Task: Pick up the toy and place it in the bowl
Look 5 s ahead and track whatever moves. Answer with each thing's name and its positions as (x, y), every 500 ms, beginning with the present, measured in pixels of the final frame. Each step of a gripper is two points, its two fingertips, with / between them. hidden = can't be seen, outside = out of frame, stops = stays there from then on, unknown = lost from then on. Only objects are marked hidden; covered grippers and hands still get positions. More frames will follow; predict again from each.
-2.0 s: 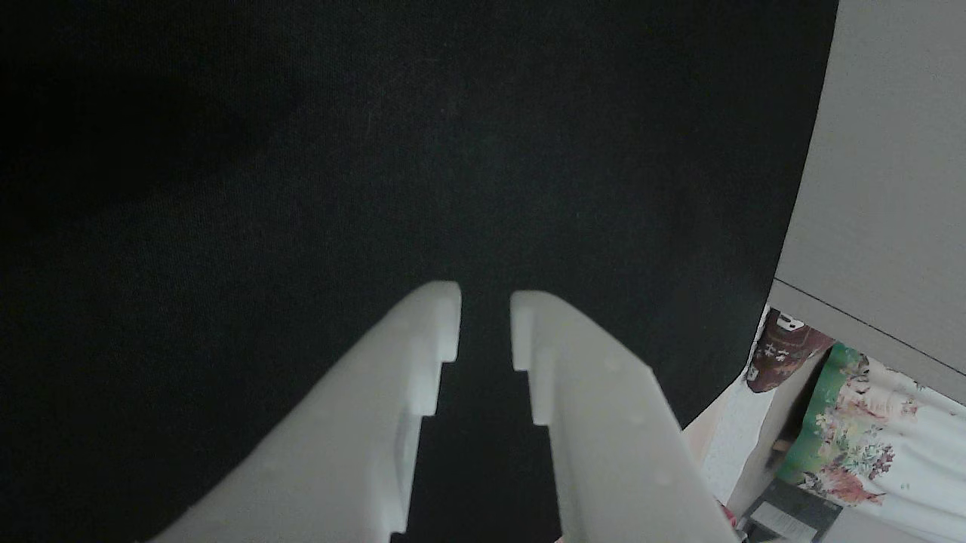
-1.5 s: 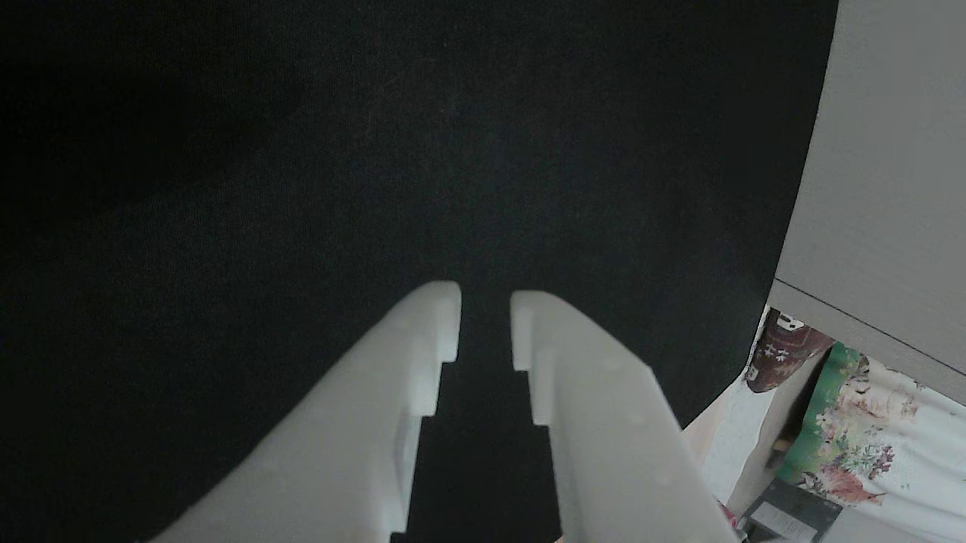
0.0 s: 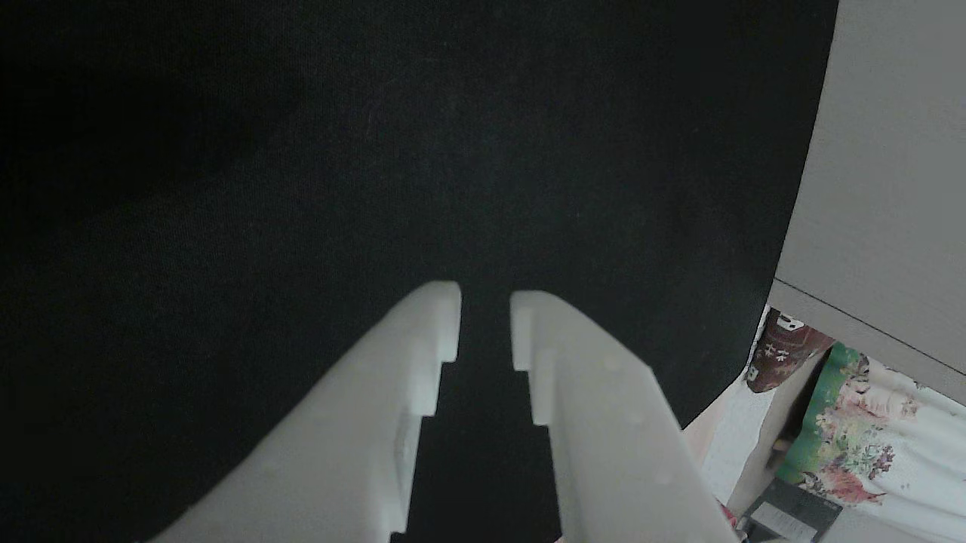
red toy meat cube: hidden hidden hidden hidden hidden (388, 25) (387, 151) (423, 175) (458, 198) (469, 206) (470, 204)

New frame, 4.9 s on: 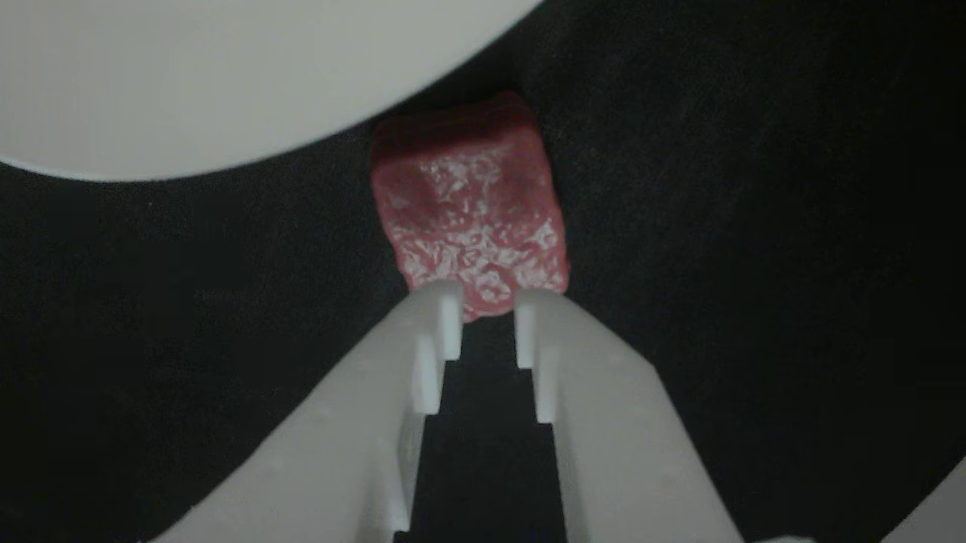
red toy meat cube: (469, 205) (474, 199) (554, 219) (620, 231) (682, 258) (667, 284) (651, 310) (623, 320) (575, 306) (564, 303) (562, 304)
white gripper: (454, 284)/(522, 293) (454, 284)/(522, 293) (454, 284)/(871, 317) (454, 284)/(871, 317) (454, 284)/(871, 317) (454, 284)/(837, 310) (454, 284)/(802, 303) (453, 284)/(757, 298) (449, 284)/(693, 297) (447, 282)/(677, 297) (446, 283)/(675, 298)

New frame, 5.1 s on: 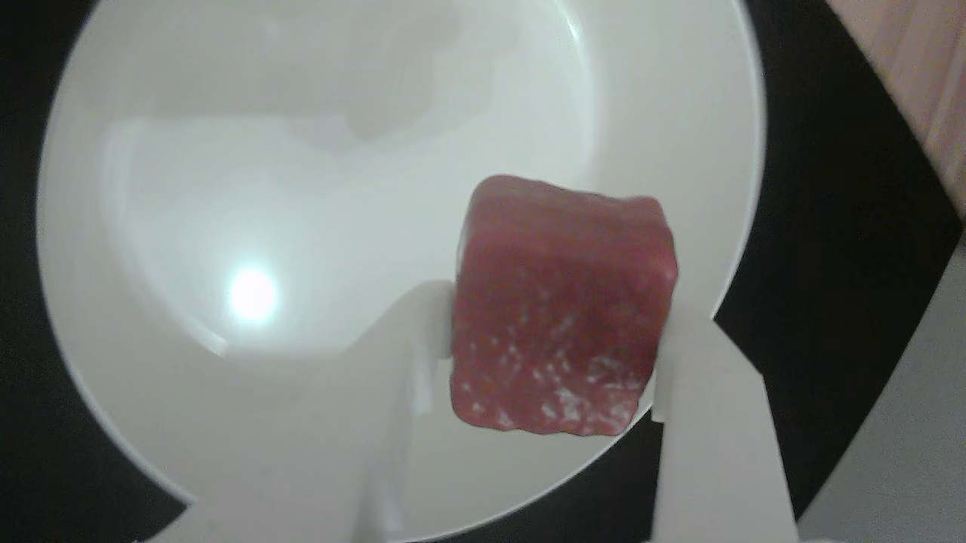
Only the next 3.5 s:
red toy meat cube: (562, 305) (496, 218) (391, 89) hidden hidden hidden hidden hidden
white gripper: (445, 284)/(675, 299) (449, 284)/(679, 296) (450, 285)/(616, 294) (450, 287)/(525, 298) stops

